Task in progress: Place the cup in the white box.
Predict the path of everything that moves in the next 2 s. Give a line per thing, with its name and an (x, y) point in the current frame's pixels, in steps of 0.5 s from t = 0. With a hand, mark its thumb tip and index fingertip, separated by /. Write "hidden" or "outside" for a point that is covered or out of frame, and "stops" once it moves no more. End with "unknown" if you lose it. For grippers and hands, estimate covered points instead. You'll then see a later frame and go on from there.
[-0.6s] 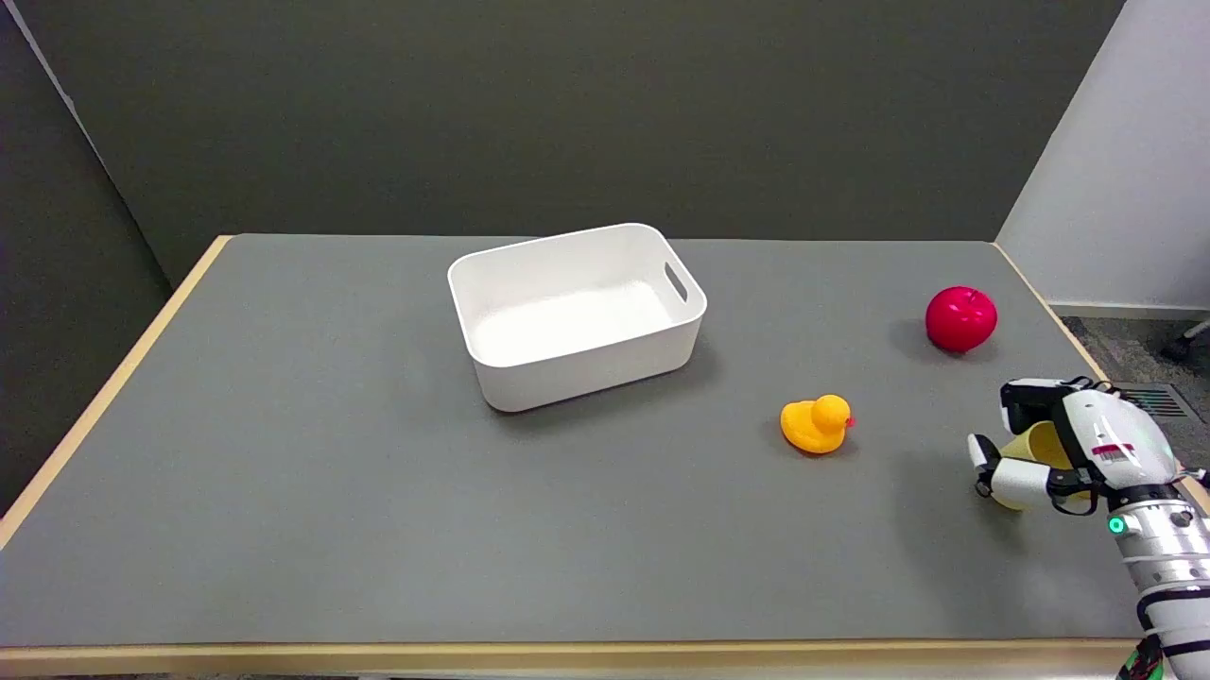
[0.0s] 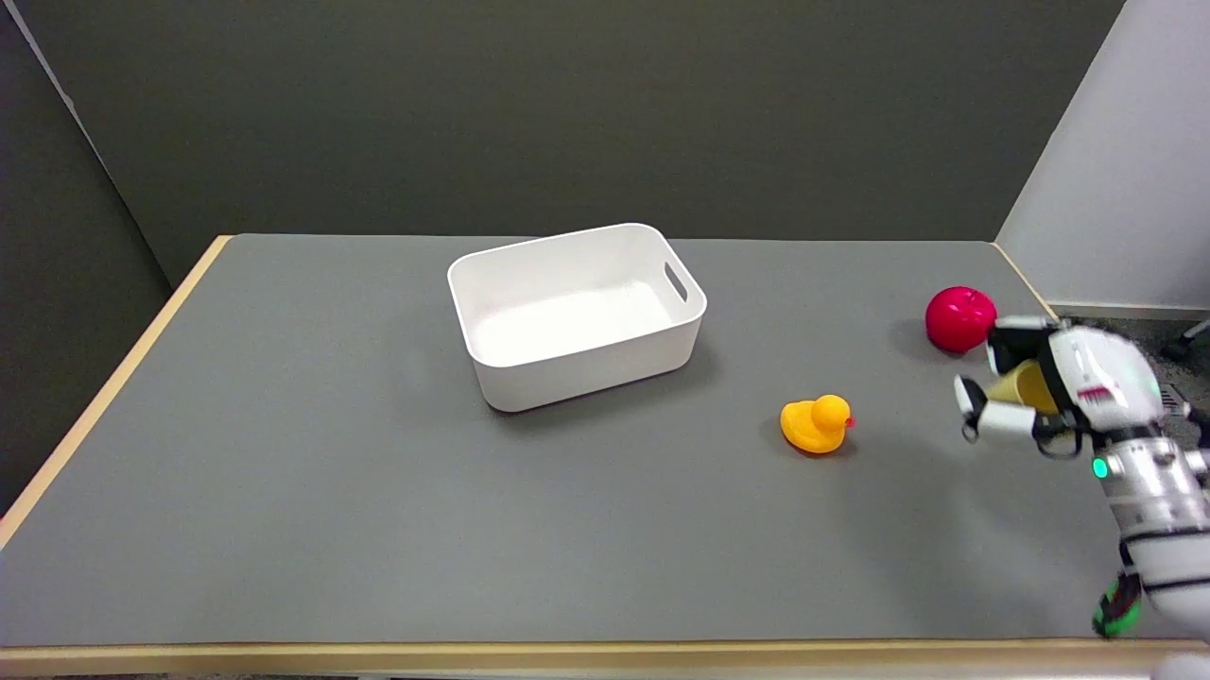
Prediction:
yellow cup: (1030, 399) (930, 255) (837, 234) (746, 244) (655, 253)
white robot hand: (959, 380)/(994, 359) (858, 244)/(891, 220) (769, 225)/(796, 200) (683, 235)/(704, 209) (598, 245)/(612, 217)

